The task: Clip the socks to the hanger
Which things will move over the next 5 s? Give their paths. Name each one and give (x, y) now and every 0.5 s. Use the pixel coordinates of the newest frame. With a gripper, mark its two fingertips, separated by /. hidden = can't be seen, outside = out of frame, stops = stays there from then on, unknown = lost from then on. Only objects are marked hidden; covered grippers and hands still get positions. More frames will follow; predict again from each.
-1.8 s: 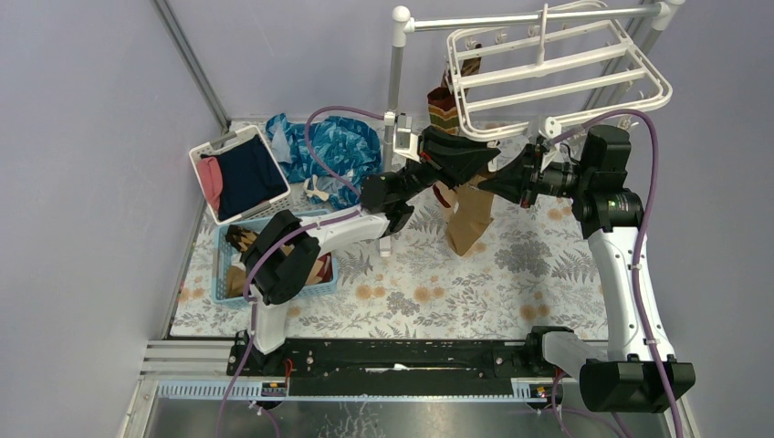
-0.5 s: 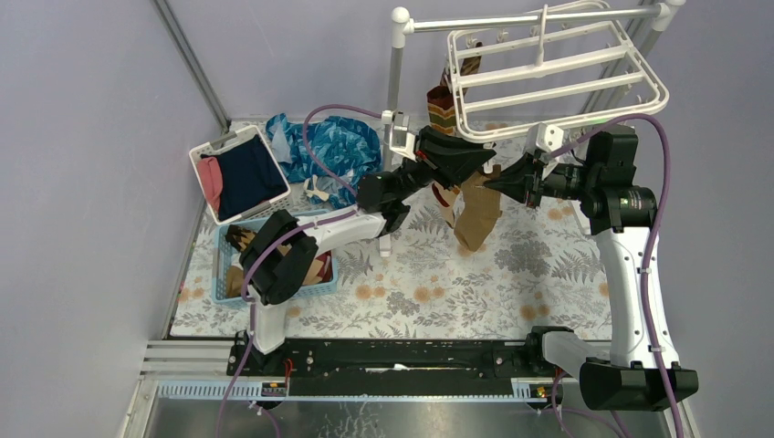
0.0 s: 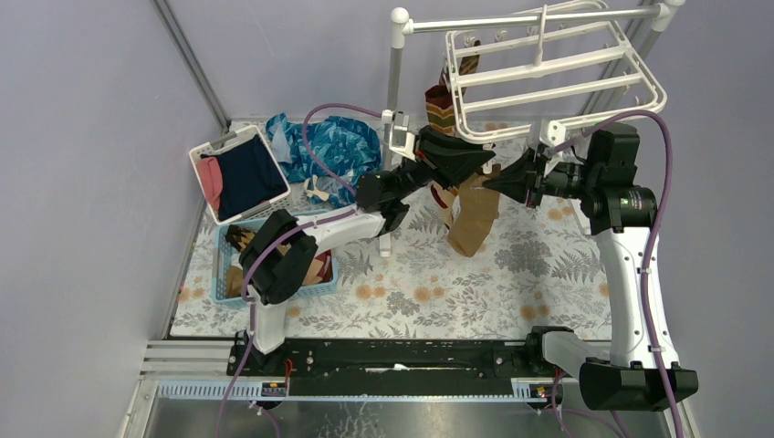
plain brown sock: (475, 211) (475, 203) (475, 206) (488, 206) (483, 196) (488, 199) (492, 201) (496, 202) (501, 203) (505, 202) (510, 204)
plain brown sock: (290, 259) (290, 259) (290, 259) (290, 259) (288, 244) stops
tan sock with colourful stripes: (450, 194) (449, 190) (454, 188) (456, 188) (462, 185) (462, 185) (466, 187) (469, 189) (473, 191) (478, 194) (481, 194)
tan sock with colourful stripes: (441, 127) (441, 126) (447, 129) (444, 125) (452, 126) (445, 128) (447, 131) (448, 135) (446, 139) stops
dark brown striped sock: (460, 80) (460, 80) (466, 79) (463, 72) (469, 67) (460, 69) (456, 72) (452, 74) (446, 85) (444, 90) (436, 99)
robot's left gripper: (492, 143)/(493, 150) (492, 141)/(493, 151) (493, 138)/(493, 157) (481, 143)/(482, 170) (455, 168)/(459, 194) (413, 193)/(421, 222) (372, 202)/(390, 227) (344, 222)/(372, 233) (319, 230)/(344, 228) (290, 237)/(306, 233) (294, 236)/(312, 232)
robot's right gripper: (483, 183)/(483, 181) (485, 177)/(485, 176) (485, 176)/(485, 175) (485, 193)/(491, 175) (494, 195)/(505, 176) (501, 205)/(513, 185) (503, 233)/(519, 206) (503, 253)/(522, 226) (502, 257)/(520, 231) (495, 261)/(511, 234) (495, 261)/(511, 235)

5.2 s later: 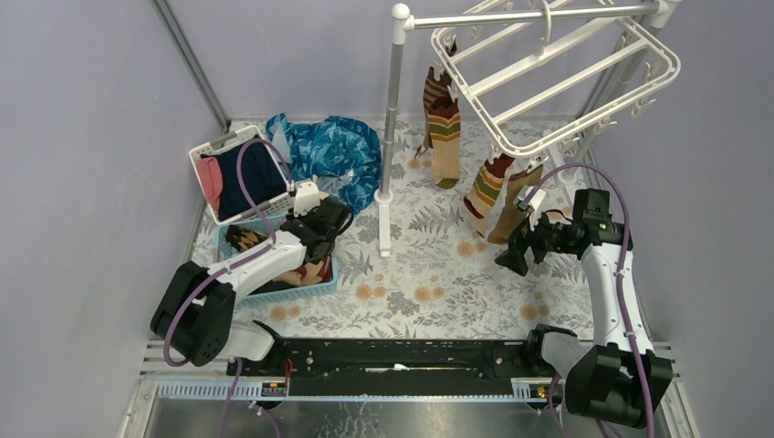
plain brown sock: (288, 243) (287, 249) (285, 254) (285, 254) (285, 254) (285, 254) hidden hidden hidden hidden (333, 208)
robot's left gripper: (300, 234)/(305, 233) (306, 217)/(306, 217) (317, 219)/(317, 219) (349, 220)/(349, 220) (393, 234)/(393, 234) (384, 221)/(392, 229) (297, 238)/(325, 232) (292, 237)/(311, 232) (288, 238)/(305, 233) (294, 236)/(294, 236) (309, 199)/(309, 199)
robot's right gripper: (495, 261)/(511, 235) (494, 261)/(509, 234) (491, 267)/(504, 237) (490, 273)/(498, 241) (488, 277)/(492, 241) (485, 275)/(488, 236) (485, 272)/(489, 235) (485, 272)/(490, 235) (485, 274)/(489, 236) stops

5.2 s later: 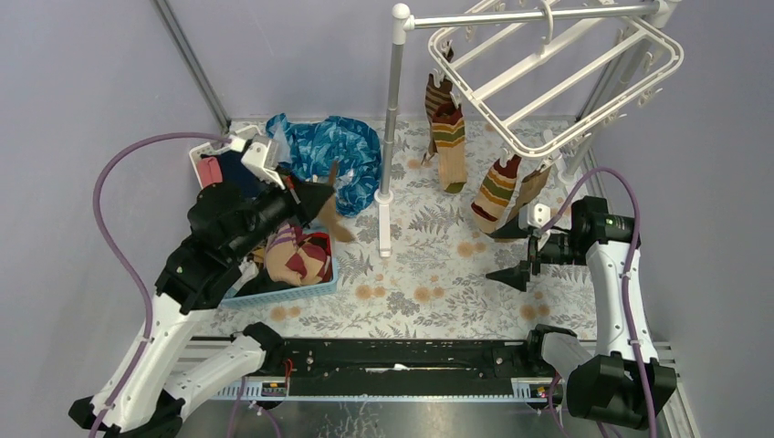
plain brown sock: (333, 208) (405, 248) (445, 269) (470, 283) (466, 270) (464, 269) (462, 270) (462, 269) (462, 266) (467, 266) (481, 251)
robot's left gripper: (340, 193)/(340, 193) (425, 233)/(425, 233) (441, 251)/(441, 251) (466, 260)/(466, 260) (457, 240)/(457, 264) (435, 237)/(443, 284) (456, 235)/(470, 271) (467, 247)/(471, 259) (465, 249)/(465, 249) (468, 252)/(468, 252) (411, 187)/(428, 219)
robot's right gripper: (485, 276)/(489, 237) (493, 258)/(500, 217) (484, 271)/(486, 228) (476, 270)/(475, 238) (475, 251)/(475, 250) (474, 252)/(474, 251) (474, 253)/(474, 252) (474, 254)/(473, 253) (474, 266)/(473, 243) (472, 253)/(472, 252) (489, 240)/(489, 240)

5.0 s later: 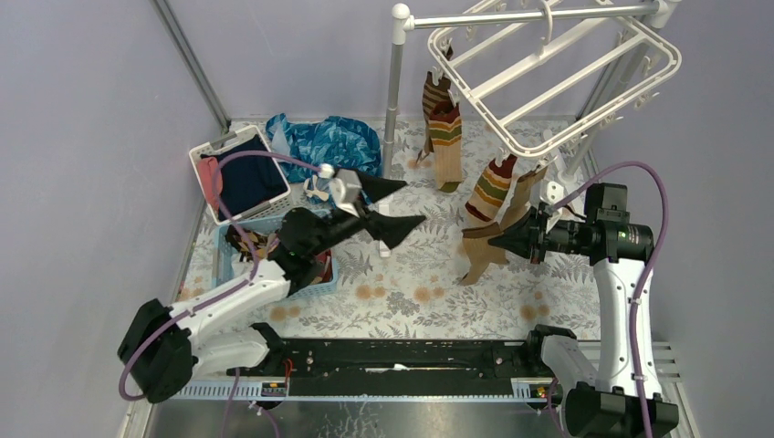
plain brown sock: (520, 202) (520, 202) (519, 203) (492, 191) (466, 183) (452, 184) (450, 183) (440, 180) (427, 177) (417, 174) (407, 172)
plain brown sock: (481, 250) (505, 255) (541, 253) (577, 240) (554, 229) (538, 215) (522, 204) (511, 209) (501, 215) stops
white plastic clip hanger: (551, 73) (551, 73) (550, 70) (521, 60) (496, 51) (492, 55) (493, 57) (493, 57) (491, 57) (488, 56) (484, 56)
white and grey pole rack: (514, 126) (514, 126) (513, 123) (487, 112) (466, 103) (461, 104) stops
tan sock with colourful stripes: (490, 194) (493, 194) (490, 194) (465, 181) (438, 173) (426, 175) (425, 175) (420, 170) (412, 165) (405, 160) (398, 155)
tan sock with colourful stripes: (446, 148) (449, 148) (446, 146) (425, 136) (403, 127) (398, 126) (402, 124) (404, 119) (403, 114) (407, 106) (412, 99)
dark brown striped sock: (432, 115) (435, 115) (433, 114) (414, 97) (396, 82) (396, 76) (407, 70) (417, 67) (424, 65) (432, 66) (440, 66)
robot's left gripper: (412, 188)/(429, 220) (378, 127)/(408, 141) (375, 111)/(397, 117) (366, 98)/(375, 100) (346, 83)/(355, 84) (326, 91)/(340, 92) (334, 123)/(353, 132) (467, 172)/(484, 207) (475, 147)/(503, 173) (455, 125)/(483, 149) (459, 115)/(484, 140)
robot's right gripper: (488, 240)/(488, 240) (504, 238)/(504, 238) (541, 233)/(541, 233) (581, 219)/(581, 219) (561, 212)/(561, 212) (543, 200)/(543, 200) (534, 185)/(534, 185) (515, 191)/(515, 191) (512, 196)/(512, 196) stops

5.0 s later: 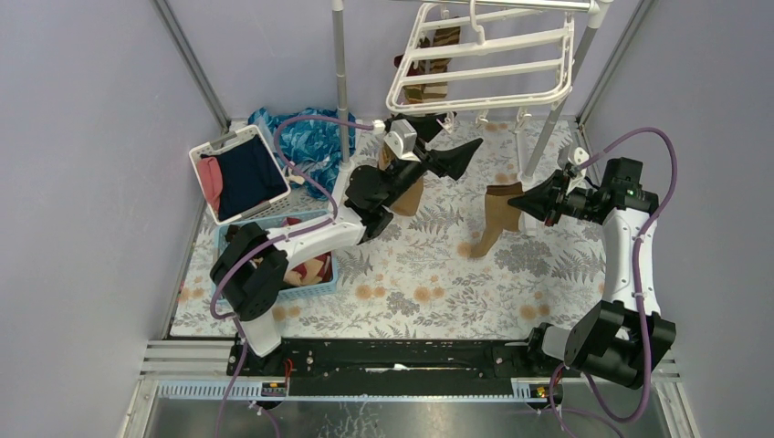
plain brown sock: (406, 172) (405, 168) (400, 166) (403, 167) (402, 167) (412, 170) (413, 171) (418, 173) (427, 176) (435, 179) (446, 182)
plain brown sock: (497, 218) (496, 219) (495, 220) (476, 236) (462, 250) (459, 253) (458, 249) (456, 248) (453, 249) (450, 249) (442, 246)
tan sock with colourful stripes: (398, 155) (398, 150) (397, 148) (397, 146) (395, 146) (399, 150) (399, 152) (403, 156) (407, 161) (412, 167) (426, 171)
tan sock with colourful stripes: (412, 98) (412, 95) (412, 93) (414, 93) (412, 93) (414, 98) (408, 100) (403, 104) (401, 109) (398, 113) (403, 121)
dark brown striped sock: (440, 67) (445, 65) (446, 64) (446, 64) (442, 64) (444, 67) (433, 66) (425, 65) (418, 65) (412, 65) (409, 69)
robot's left gripper: (457, 113)/(482, 138) (444, 117)/(469, 139) (435, 117)/(461, 138) (418, 164)/(438, 189) (431, 210)/(439, 243) (449, 233)/(452, 258) (436, 212)/(440, 239) (444, 225)/(445, 253) (450, 226)/(453, 247) (452, 233)/(452, 233) (444, 231)/(444, 231)
robot's right gripper: (508, 200)/(508, 200) (506, 201)/(506, 201) (503, 203)/(503, 203) (489, 215)/(489, 215) (470, 236)/(470, 236) (466, 237)/(466, 237) (466, 236)/(466, 236) (466, 232)/(466, 232) (465, 233)/(465, 233) (474, 241)/(472, 202) (489, 189)/(498, 148)

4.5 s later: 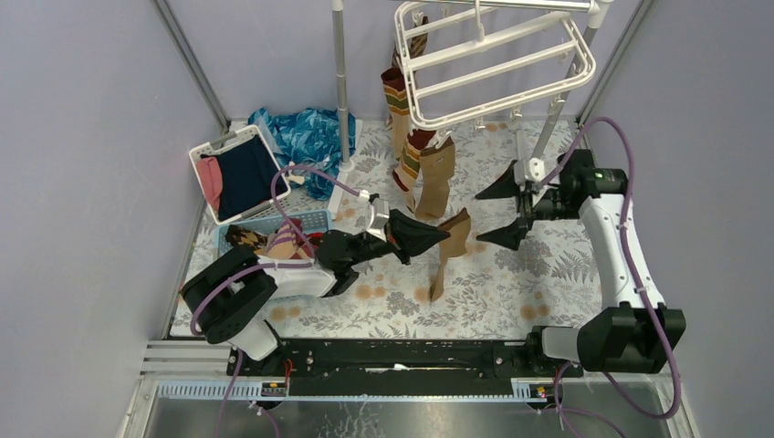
plain brown sock: (435, 179) (447, 183) (450, 183) (457, 182) (457, 182) (448, 182) stops
tan sock with colourful stripes: (412, 167) (427, 172) (423, 173) (429, 174) (429, 174) (422, 172) stops
dark brown striped sock: (411, 65) (409, 69) (397, 71) (397, 75) (399, 75) (400, 71) (400, 70) (399, 69) (400, 68) (396, 70) (389, 74)
robot's right gripper: (476, 237)/(475, 198) (489, 187)/(498, 146) (489, 165)/(505, 125) (486, 146)/(504, 108) (484, 148)/(497, 111) (482, 142)/(493, 112) (474, 139)/(485, 111) (469, 135)/(480, 110) (467, 133)/(478, 108) stops

